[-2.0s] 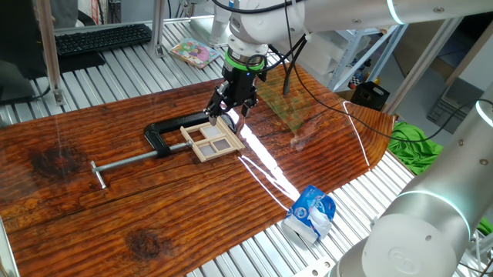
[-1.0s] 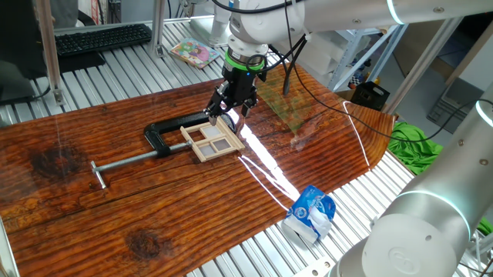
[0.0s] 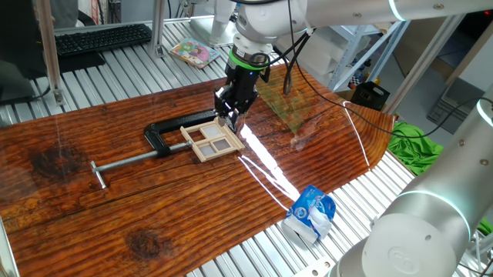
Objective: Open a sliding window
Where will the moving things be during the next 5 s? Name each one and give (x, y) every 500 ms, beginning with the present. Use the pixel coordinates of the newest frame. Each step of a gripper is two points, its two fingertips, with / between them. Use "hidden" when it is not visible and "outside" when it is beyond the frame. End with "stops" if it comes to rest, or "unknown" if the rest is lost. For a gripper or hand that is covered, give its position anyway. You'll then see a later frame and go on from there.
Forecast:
gripper: (220, 125)/(234, 122) (226, 124)/(226, 124) (225, 125)/(225, 125) (225, 126)/(225, 126) (223, 128)/(223, 128) (221, 127)/(221, 127) (218, 126)/(218, 126) (218, 128)/(218, 128) (217, 129)/(217, 129) (216, 131)/(216, 131) (216, 133)/(216, 133)

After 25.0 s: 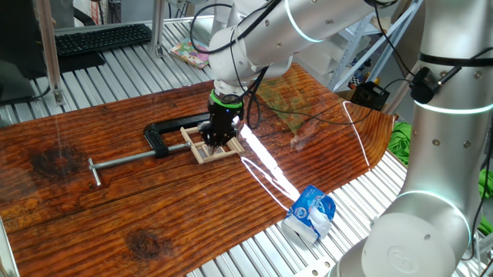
gripper: (211, 153)/(211, 153) (214, 151)/(214, 151) (218, 149)/(218, 149) (221, 148)/(221, 148) (223, 147)/(223, 147) stops

